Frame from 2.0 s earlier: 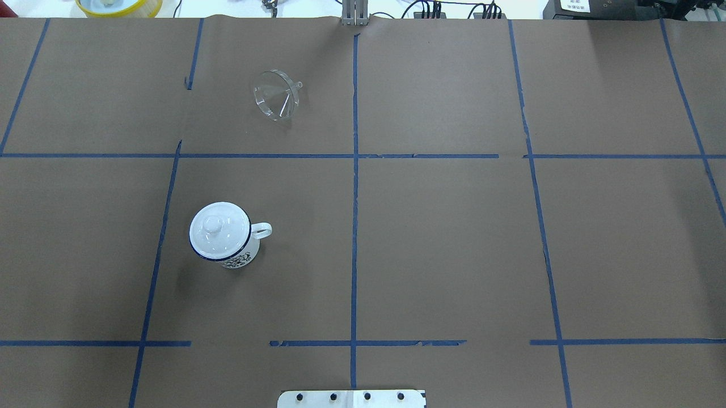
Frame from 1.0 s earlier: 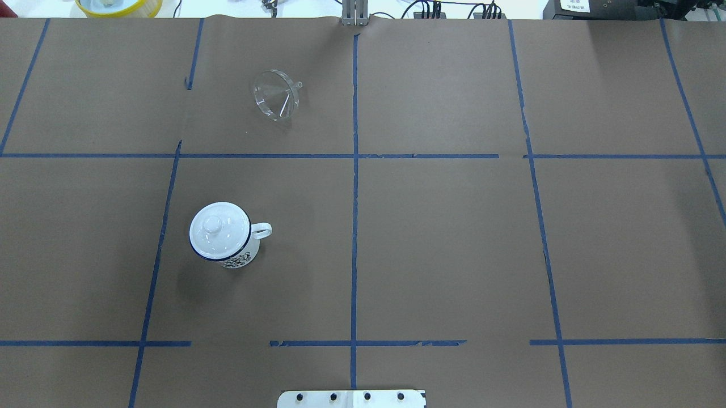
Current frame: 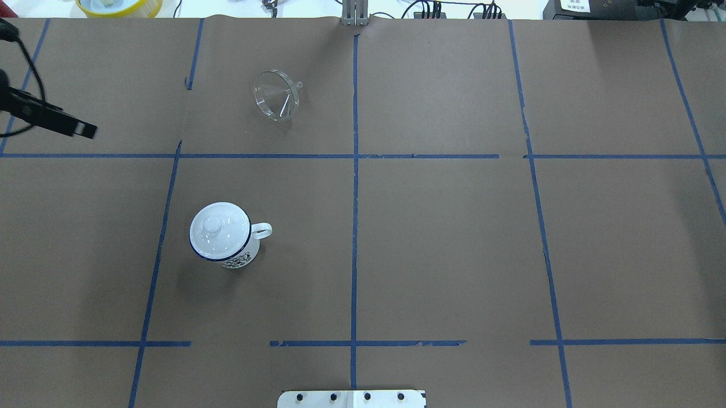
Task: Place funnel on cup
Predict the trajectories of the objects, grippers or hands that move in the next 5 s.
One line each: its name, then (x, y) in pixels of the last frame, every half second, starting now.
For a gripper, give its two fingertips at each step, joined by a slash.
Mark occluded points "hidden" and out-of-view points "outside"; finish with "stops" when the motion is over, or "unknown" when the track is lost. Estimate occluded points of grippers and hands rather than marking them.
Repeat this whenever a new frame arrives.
white mug lid: (219, 230) (219, 230) (219, 230) (219, 229) (220, 227) (207, 234) (177, 253) (152, 272) (163, 290) (172, 306) (172, 306)
robot's left gripper: (91, 133)/(125, 149) (167, 185)/(212, 193) (197, 211)/(243, 216) (204, 219)/(237, 223) (211, 219)/(229, 221) (193, 203)/(212, 207) (118, 210)/(136, 217) (138, 263)/(153, 268) (155, 294)/(170, 299) (149, 285)/(176, 293) (131, 228)/(173, 238)

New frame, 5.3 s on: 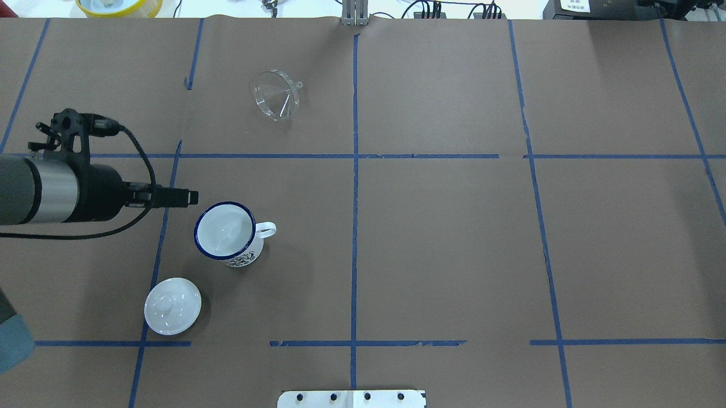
clear glass funnel: (277, 95) (277, 95) (277, 95) (277, 95) (282, 96) (288, 77) (288, 79) (251, 125) (208, 185) (208, 190) (216, 206)
robot's left gripper: (154, 195)/(195, 200) (225, 134)/(259, 116) (260, 109)/(280, 82) (279, 100)/(295, 75) (292, 83)/(297, 76) (298, 56)/(299, 54) (313, 45)/(314, 43) (280, 102)/(282, 100) (246, 177)/(248, 176) (247, 194)/(249, 194) (248, 206)/(250, 206)

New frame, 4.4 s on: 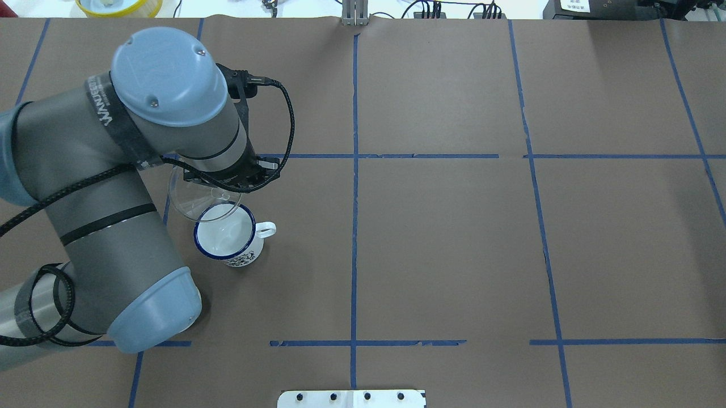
clear glass funnel: (206, 188) (214, 204) (220, 218) (223, 226) stops
robot's left gripper: (246, 191)/(248, 191) (248, 205)/(250, 205) (250, 223)/(252, 223) (254, 231)/(256, 231) (241, 229)/(262, 232) (189, 228)/(234, 243) (115, 222)/(154, 241) outside/(8, 171) outside outside outside

